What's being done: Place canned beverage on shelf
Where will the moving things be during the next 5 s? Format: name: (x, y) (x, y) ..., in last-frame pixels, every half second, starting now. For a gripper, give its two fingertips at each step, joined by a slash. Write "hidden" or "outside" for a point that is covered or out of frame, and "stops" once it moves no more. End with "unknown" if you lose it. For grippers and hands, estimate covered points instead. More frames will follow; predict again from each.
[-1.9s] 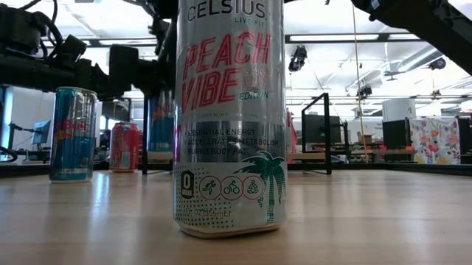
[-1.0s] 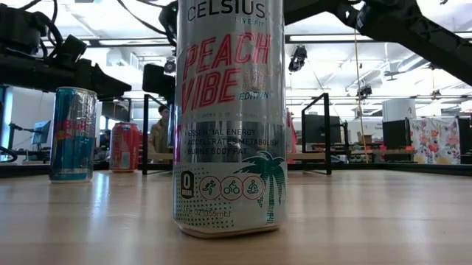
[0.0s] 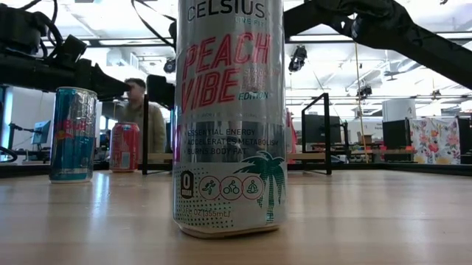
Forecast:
robot's right gripper: (170, 106)/(188, 108) (172, 108)/(189, 110) (174, 107)/(191, 110) (173, 107)/(189, 110) (170, 110)/(188, 113) (167, 111)/(191, 116) (169, 109)/(196, 112) (189, 113)/(224, 122) (163, 63)/(204, 84) (123, 24)/(167, 59) (167, 30)/(217, 58)

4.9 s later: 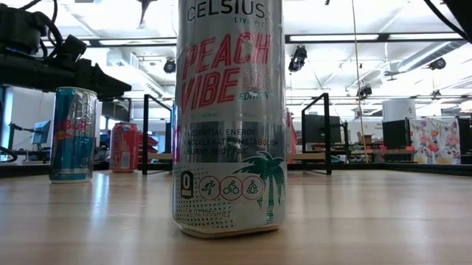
robot's left gripper: (123, 93)/(131, 89) (123, 93)/(131, 89) (123, 93)/(131, 89) (123, 93)/(131, 89) (123, 93)/(131, 89) (123, 93)/(131, 89) (123, 93)/(131, 89) (123, 93)/(131, 89) (123, 93)/(130, 89) (123, 90)/(131, 85) (126, 77)/(129, 52)
robot's right gripper: (144, 25)/(194, 59) outside/(230, 20) outside/(236, 9) (272, 17)/(288, 57) (324, 40)/(327, 75) (351, 56)/(347, 88) (343, 68)/(343, 90) (335, 79)/(341, 97) stops

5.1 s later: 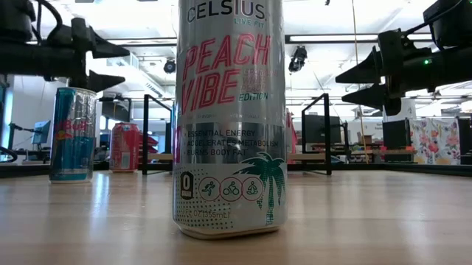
robot's left gripper: (124, 78)/(130, 55) (101, 84)/(125, 71) (102, 98)/(133, 94) (103, 90)/(137, 93) (81, 95)/(122, 96) (62, 92)/(110, 92) (40, 60)/(98, 63) outside/(34, 22) outside outside outside

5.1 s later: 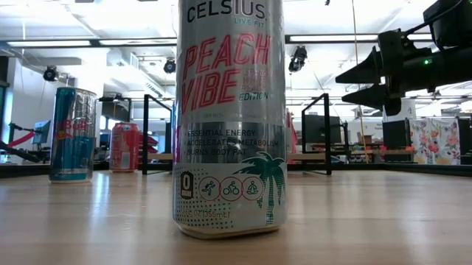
silver Diet Coke can: hidden hidden hidden (113, 83) (199, 81) hidden hidden hidden hidden hidden hidden
robot's left gripper: outside outside outside (98, 60)/(147, 61) (179, 62)/(212, 58) (221, 84)/(245, 79) (219, 101)/(240, 99) (221, 108)/(240, 106) (219, 116)/(239, 114) (218, 112)/(242, 111) (215, 102)/(241, 103)

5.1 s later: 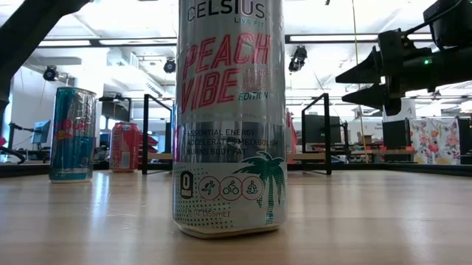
robot's left gripper: (216, 100)/(241, 101) (208, 80)/(236, 82) (213, 95)/(243, 92) (216, 109)/(245, 103) (218, 113)/(241, 109) (224, 119)/(237, 117) (223, 118)/(243, 115) (218, 118)/(248, 112) (222, 116)/(253, 109) (224, 124)/(254, 118) (223, 122)/(253, 120)

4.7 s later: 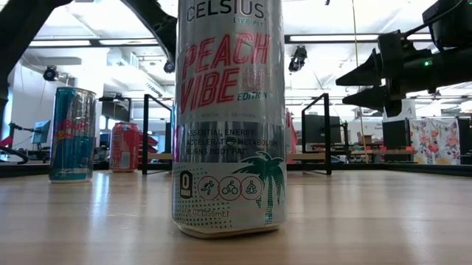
robot's left gripper: (224, 123)/(254, 118) (224, 123)/(253, 121) (228, 123)/(250, 122) (244, 116)/(266, 114) (268, 117)/(291, 115) (282, 117)/(305, 115) (276, 121)/(300, 119) (273, 120)/(297, 117) (270, 119)/(295, 117) (269, 116)/(301, 113) (267, 113)/(300, 111)

